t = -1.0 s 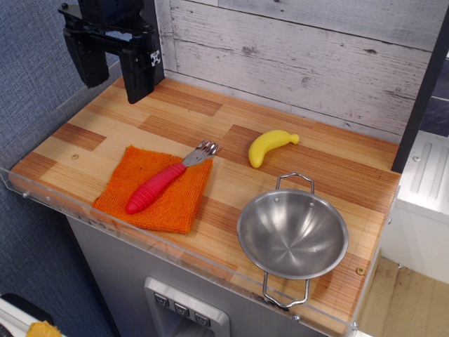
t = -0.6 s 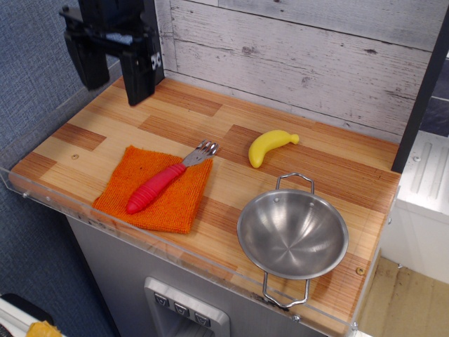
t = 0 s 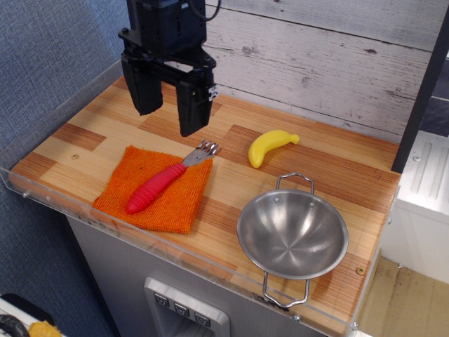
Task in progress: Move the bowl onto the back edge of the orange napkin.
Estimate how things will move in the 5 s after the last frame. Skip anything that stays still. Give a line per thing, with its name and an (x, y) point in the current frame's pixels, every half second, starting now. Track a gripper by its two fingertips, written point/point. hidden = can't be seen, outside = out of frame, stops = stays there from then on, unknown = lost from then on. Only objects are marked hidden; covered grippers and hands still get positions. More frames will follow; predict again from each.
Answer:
steel bowl with two handles: (293, 234) (293, 234) (293, 234) (292, 232) (288, 218) (291, 227) (282, 217) (245, 134) (185, 93) (171, 102) (157, 110)
black robot gripper: (149, 112)/(192, 133) (184, 165)/(231, 194) (219, 204)/(267, 237) (232, 209)/(274, 237) (237, 207)/(262, 224) (240, 208)/(257, 219) (234, 192)/(246, 198) (198, 116)/(209, 121) (145, 82)/(154, 86) (131, 93)/(141, 97) (118, 104)/(127, 108)

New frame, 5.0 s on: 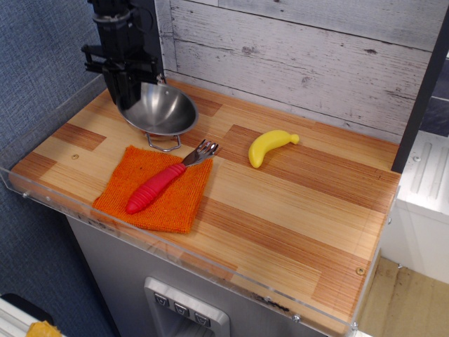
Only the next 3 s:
steel bowl with two handles: (157, 110) (164, 112) (171, 113) (173, 114) (175, 116) (176, 126) (177, 137)
black robot gripper: (118, 104)/(127, 108) (124, 104)/(133, 109) (132, 100)/(141, 104) (133, 105)/(142, 110) (134, 111)/(144, 116) (128, 121)/(152, 129) (121, 131)/(160, 142)

